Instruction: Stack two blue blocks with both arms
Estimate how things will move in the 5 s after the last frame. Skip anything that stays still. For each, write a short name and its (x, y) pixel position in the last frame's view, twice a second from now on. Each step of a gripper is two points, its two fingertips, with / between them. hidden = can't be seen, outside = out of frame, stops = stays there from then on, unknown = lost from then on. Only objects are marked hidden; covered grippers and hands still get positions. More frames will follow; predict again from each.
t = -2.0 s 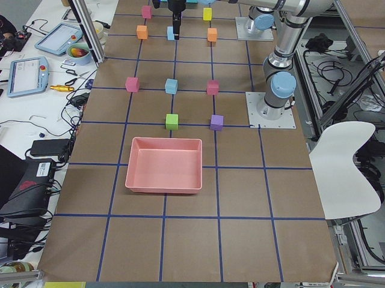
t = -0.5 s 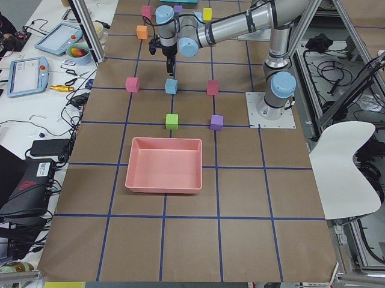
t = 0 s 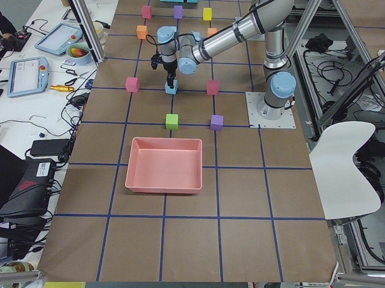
light blue block: (171, 86) (171, 86) (171, 86) (171, 86) (170, 86) (169, 86) (168, 85) (168, 83) (169, 80) (171, 76) (173, 72)
light blue block: (172, 33) (172, 33) (172, 33) (172, 33) (175, 35) (177, 37) (179, 38) hidden hidden hidden (191, 59)
left gripper: (171, 88)/(171, 81) (171, 91)/(171, 84) (171, 91)/(171, 84) (171, 91)/(171, 85) (170, 90)/(171, 84) (169, 89)/(170, 84) (168, 88)/(169, 83) (168, 87)/(169, 81) (169, 84)/(170, 78) (171, 79)/(171, 74) (173, 75)/(173, 70)
right gripper: outside (174, 17)/(174, 12) (174, 25)/(174, 19) (173, 33)/(173, 28) (175, 36)/(175, 30) (177, 38)/(177, 33) (181, 43)/(181, 38) (187, 52)/(187, 46) (190, 55)/(190, 50) stops

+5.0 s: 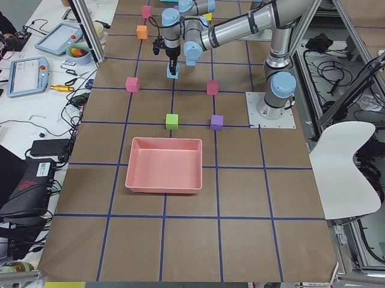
light blue block: (173, 71) (177, 66) (183, 58) (190, 51) stops
left gripper: (173, 75)/(173, 70) (177, 69)/(177, 64) (184, 62)/(184, 57) (191, 55)/(191, 49) (192, 55)/(191, 50) (192, 56)/(192, 50) (189, 54)/(189, 47) (182, 49)/(182, 43) (181, 47)/(181, 41) (181, 45)/(181, 39) (181, 43)/(181, 37)
right gripper: (191, 57)/(191, 51) (188, 45)/(188, 39) outside outside outside outside outside outside outside outside outside

